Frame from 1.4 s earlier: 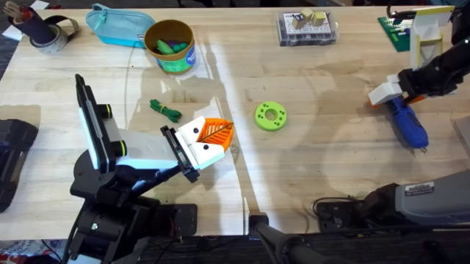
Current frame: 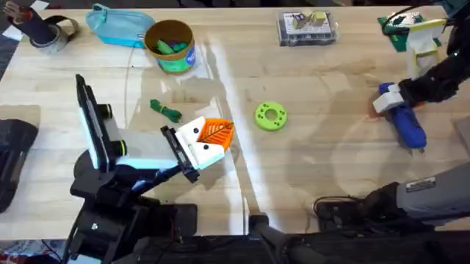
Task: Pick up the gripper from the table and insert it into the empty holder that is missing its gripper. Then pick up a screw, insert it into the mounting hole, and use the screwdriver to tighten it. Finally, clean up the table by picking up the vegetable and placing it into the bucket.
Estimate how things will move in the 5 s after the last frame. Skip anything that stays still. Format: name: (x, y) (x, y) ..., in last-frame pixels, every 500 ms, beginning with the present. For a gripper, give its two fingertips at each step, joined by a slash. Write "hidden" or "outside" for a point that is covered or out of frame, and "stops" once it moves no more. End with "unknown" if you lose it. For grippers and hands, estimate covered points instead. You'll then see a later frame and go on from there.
blue electric screwdriver: (403, 117) (404, 117) (403, 115) (403, 95) (403, 70) (403, 45) (329, 46) (256, 46) (213, 49) (202, 53) (199, 56)
robot's right gripper: (380, 112)/(411, 107) (380, 109)/(407, 104) (384, 106)/(399, 103) (394, 101)/(394, 101) (432, 57)/(432, 57) (407, 26)/(407, 26) outside (234, 3)/(234, 3) (189, 36)/(189, 36) (184, 32)/(184, 32) (176, 44)/(176, 44)

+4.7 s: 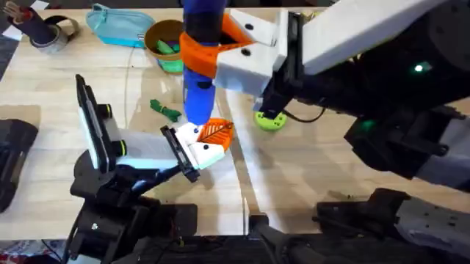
blue electric screwdriver: (201, 54) (198, 57) (195, 58) (194, 58) (192, 58) (193, 56) (194, 54) (244, 41) hidden hidden hidden
robot's right gripper: (182, 34)/(182, 34) (176, 44)/(176, 44) (176, 44)/(176, 44) (176, 41)/(176, 41) (173, 46)/(173, 46) (172, 47)/(172, 47) (168, 38)/(168, 38) (243, 10)/(243, 10) (276, 61)/(276, 61) (281, 85)/(282, 76) (279, 88)/(292, 58)

